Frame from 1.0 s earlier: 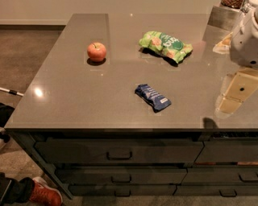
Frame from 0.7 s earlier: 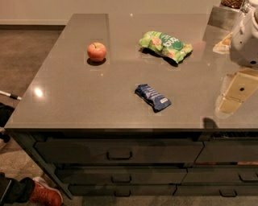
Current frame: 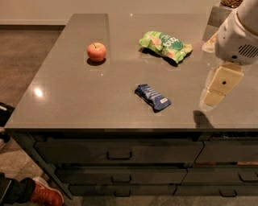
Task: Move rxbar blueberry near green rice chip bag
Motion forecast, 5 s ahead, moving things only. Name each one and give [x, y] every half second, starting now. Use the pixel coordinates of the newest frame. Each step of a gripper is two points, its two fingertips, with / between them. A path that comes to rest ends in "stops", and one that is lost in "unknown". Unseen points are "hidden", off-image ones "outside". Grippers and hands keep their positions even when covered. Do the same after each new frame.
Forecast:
blue rxbar blueberry bar: [153, 98] [153, 98] [153, 98] [153, 98] [153, 98] [153, 99] [153, 101] [158, 101] [163, 101] [168, 87] [169, 73]
robot gripper with tan fingers: [206, 108]/[204, 48] [183, 109]/[185, 56] [160, 110]/[166, 65] [143, 111]/[151, 71] [137, 110]/[147, 75] [137, 108]/[144, 83] [139, 102]/[141, 93] [144, 101]/[147, 92] [149, 100]/[152, 92] [157, 81]/[159, 77] [161, 66]/[163, 63]

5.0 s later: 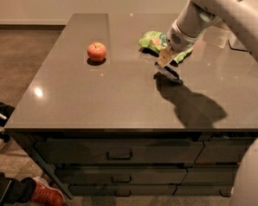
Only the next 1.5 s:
blue rxbar blueberry bar: [169, 73] [170, 68] stops
robot gripper with tan fingers: [161, 66]/[163, 63] [162, 61]/[164, 57] stops

